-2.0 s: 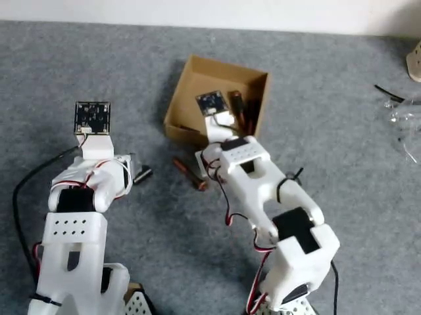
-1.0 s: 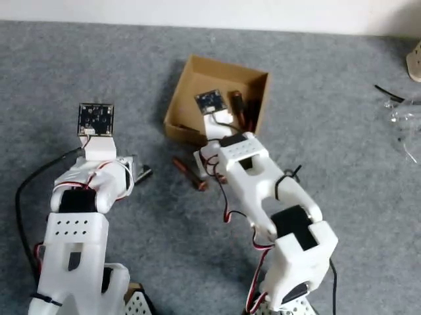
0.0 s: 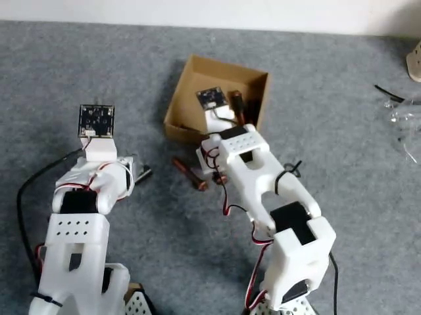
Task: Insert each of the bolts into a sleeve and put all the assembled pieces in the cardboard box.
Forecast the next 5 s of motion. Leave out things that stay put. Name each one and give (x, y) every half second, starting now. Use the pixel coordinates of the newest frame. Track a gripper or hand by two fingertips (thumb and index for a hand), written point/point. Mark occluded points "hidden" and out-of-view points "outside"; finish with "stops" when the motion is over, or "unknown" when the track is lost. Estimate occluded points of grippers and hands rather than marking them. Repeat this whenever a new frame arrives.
left gripper: (118, 162)/(123, 162) (119, 163)/(124, 163) (120, 164)/(124, 164) (120, 164)/(124, 164) (120, 164)/(124, 164) (122, 164)/(127, 164) (137, 164)/(141, 164) (158, 158)/(164, 157) (165, 165)/(175, 161) (172, 172)/(186, 166) (179, 176)/(194, 168)
right gripper: (220, 159)/(236, 152) (223, 157)/(238, 151) (226, 154)/(240, 150) (231, 154)/(244, 150) (232, 155)/(245, 152) stops

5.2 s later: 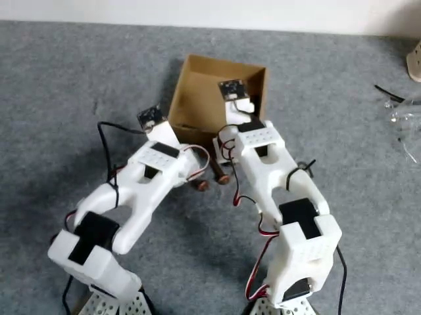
copper bolt: (190, 174) (188, 177) (184, 184) (164, 184) (157, 211) (154, 219) (151, 227) stops
left gripper: (182, 177)/(197, 169) (182, 178)/(191, 173) (178, 182)/(187, 178) (160, 180)/(169, 182) (154, 206)/(153, 215) (147, 202)/(153, 215) (140, 199)/(153, 215) (128, 203)/(151, 199) (127, 220)/(153, 206) (134, 235)/(151, 218) (140, 233)/(148, 222)

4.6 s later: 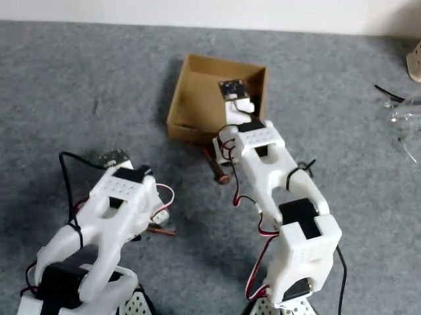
copper bolt: (151, 228) (150, 228) (142, 200) (134, 172) (139, 156) (148, 143) (157, 131) (164, 126) (186, 133) (182, 134) (185, 150)
black sleeve: hidden hidden hidden hidden hidden hidden (201, 169) (206, 158) (198, 173) stops
left gripper: (136, 237)/(150, 220) (141, 232)/(147, 222) (135, 201)/(142, 194) (128, 171)/(137, 166) (135, 156)/(144, 153) (146, 146)/(156, 143) (158, 135)/(167, 133) (165, 129)/(176, 127) (185, 134)/(195, 134) (180, 133)/(191, 133) (185, 149)/(196, 147)
right gripper: (235, 154)/(247, 150) (235, 154)/(247, 150) (236, 154)/(249, 151) (237, 155)/(250, 152) (225, 159)/(239, 154) (211, 162)/(225, 157) (196, 166)/(211, 159) (196, 157)/(210, 148) (191, 171)/(206, 160) (189, 170)/(205, 159) (191, 168)/(204, 156)

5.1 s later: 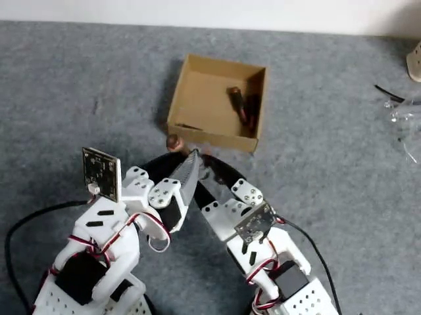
copper bolt: (185, 153) (191, 161) (193, 162) (204, 167) (203, 167) (202, 167) (205, 168) (215, 171) (215, 153) (218, 109) (230, 82)
black sleeve: (198, 169) (197, 171) (198, 171) (204, 169) (203, 169) (202, 169) (205, 169) (215, 173) (214, 154) (217, 109) (229, 80)
left gripper: (186, 152)/(197, 150) (189, 160)/(199, 159) (189, 160)/(204, 161) (187, 162)/(227, 175) (179, 149)/(211, 157) (149, 150)/(153, 150) (128, 151)/(132, 151) (119, 157)/(124, 156) (114, 159)/(119, 157) stops
right gripper: (191, 167)/(204, 156) (190, 169)/(203, 158) (191, 169)/(204, 157) (193, 165)/(209, 154) (193, 167)/(209, 154) (192, 167)/(207, 154) (195, 168)/(210, 156) (207, 173)/(223, 162) (207, 156)/(222, 147) (210, 112)/(225, 105) (223, 84)/(237, 79)

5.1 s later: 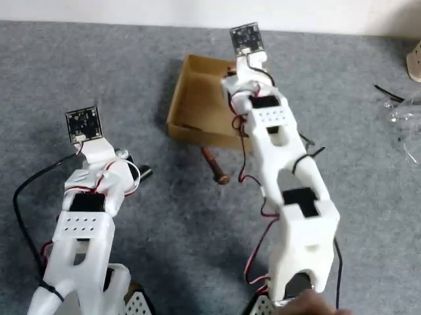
copper bolt: (232, 80) (226, 94) hidden (228, 101) stops
black sleeve: (232, 77) hidden hidden hidden hidden hidden (228, 98) stops
left gripper: (112, 159)/(117, 157) (112, 159)/(117, 157) (113, 159)/(118, 157) (113, 159)/(118, 157) (113, 159)/(118, 157) (113, 159)/(118, 157) (113, 159)/(118, 157) (113, 159)/(118, 157) (113, 159)/(118, 157) (99, 156)/(104, 154) (54, 157)/(58, 155)
right gripper: (226, 81)/(240, 77) (222, 97)/(236, 91) (218, 103)/(239, 93) (223, 93)/(244, 84) (225, 86)/(246, 78) (232, 88)/(253, 81) (236, 108)/(258, 100) (239, 135)/(265, 126) (233, 161)/(259, 150) (215, 180)/(249, 157) (199, 176)/(231, 148)
human hand: (278, 313)/(304, 295) (247, 310)/(266, 290) (245, 310)/(267, 292) outside outside outside outside outside outside outside outside

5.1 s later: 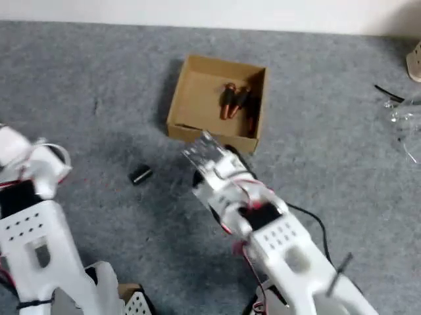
left gripper: (43, 157)/(47, 155) (9, 172)/(13, 169) stops
right gripper: (196, 174)/(228, 146) (160, 176)/(178, 138) (142, 180)/(151, 136) (140, 184)/(147, 141) (140, 185)/(147, 144) (140, 187)/(146, 149) (141, 188)/(145, 157) (141, 185)/(143, 164) (141, 182)/(141, 168) (143, 180)/(143, 167) (152, 175)/(153, 161)

